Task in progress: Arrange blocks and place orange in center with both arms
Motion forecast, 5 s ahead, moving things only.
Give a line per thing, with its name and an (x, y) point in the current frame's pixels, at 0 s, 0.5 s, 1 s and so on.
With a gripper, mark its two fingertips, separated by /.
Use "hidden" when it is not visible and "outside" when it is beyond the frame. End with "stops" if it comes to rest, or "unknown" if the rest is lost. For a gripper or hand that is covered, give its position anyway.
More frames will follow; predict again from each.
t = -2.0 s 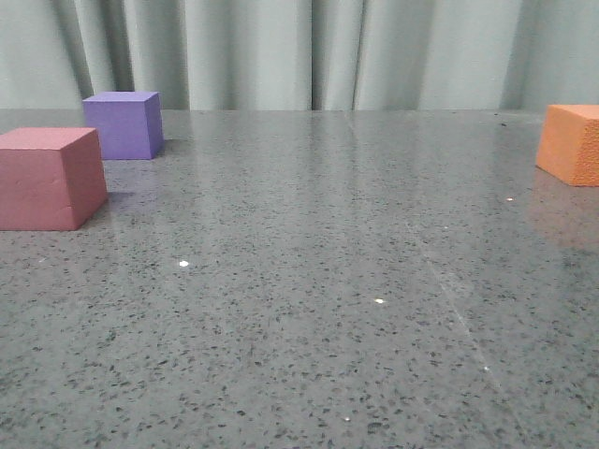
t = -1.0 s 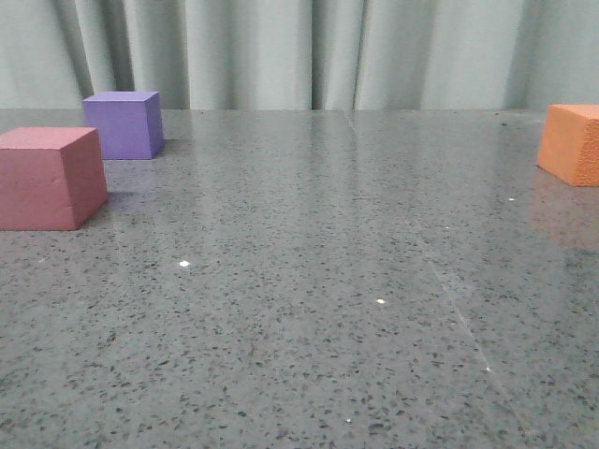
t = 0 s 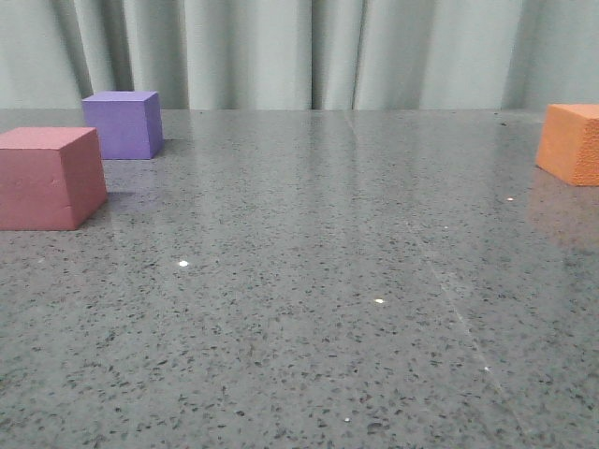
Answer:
orange foam block: (585, 145) (585, 145) (585, 145) (585, 145) (585, 145) (589, 145) (556, 99) (411, 91) (344, 112) (302, 137) (292, 143)
robot's right gripper: outside outside outside (593, 49)/outside (568, 119)/outside (565, 156)/outside (535, 116)/(588, 120) (364, 83)/(414, 93) (288, 127)/(339, 133) (269, 146)/(320, 151) (259, 122)/(324, 128)

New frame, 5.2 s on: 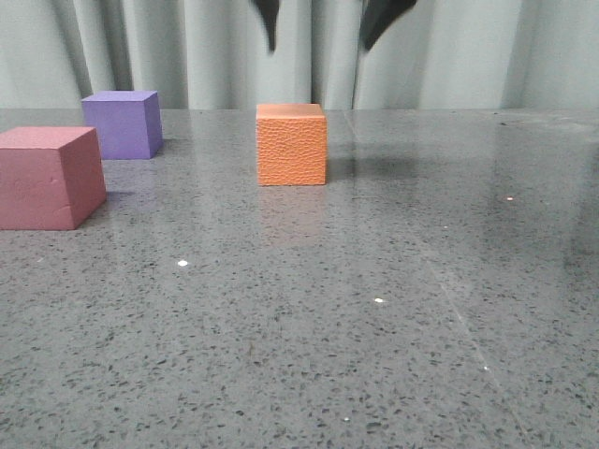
robot's right gripper: (286, 46)/(354, 49) outside outside outside outside outside outside outside stops

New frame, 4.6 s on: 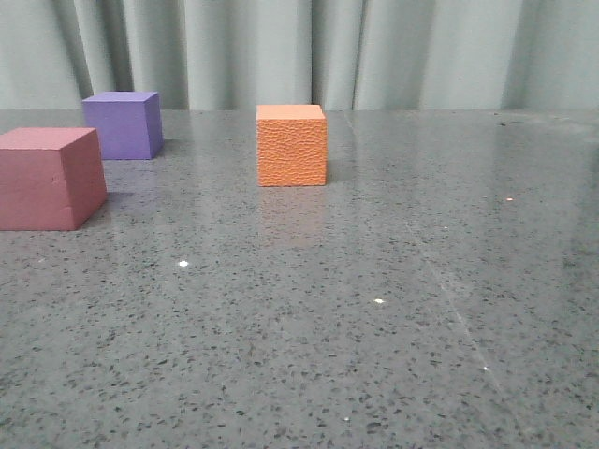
orange foam block: (291, 144) (291, 144) (291, 144) (291, 144) (291, 144) (291, 144) (291, 144) (291, 144) (291, 144) (291, 144) (227, 113)
robot's left gripper: outside outside outside outside outside outside (252, 20)/(331, 2) (279, 54)/(354, 46) (270, 63)/(345, 56) (271, 136)/(342, 135) (285, 139)/(328, 139)

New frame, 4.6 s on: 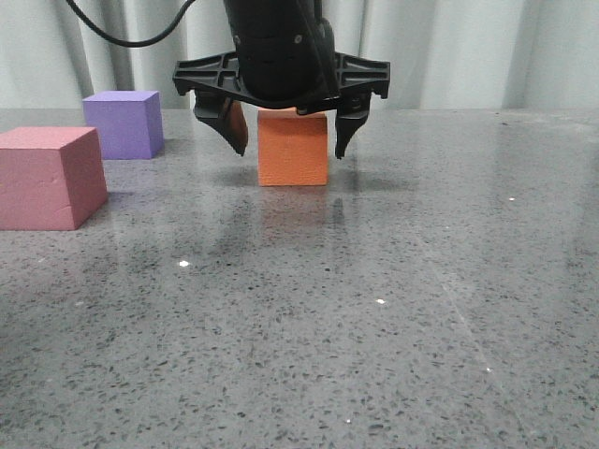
orange foam block: (291, 144) (211, 105) (131, 66) (83, 54) (81, 82) (94, 126) (95, 144) (101, 140) stops
robot's left gripper: (272, 140)/(342, 139) (284, 128)/(326, 128) (202, 13)/(248, 14) (74, 46)/(121, 46) (81, 75)/(125, 75) (96, 123)/(138, 124) (90, 136)/(132, 139) (92, 129)/(134, 133) (93, 132)/(159, 133) outside outside

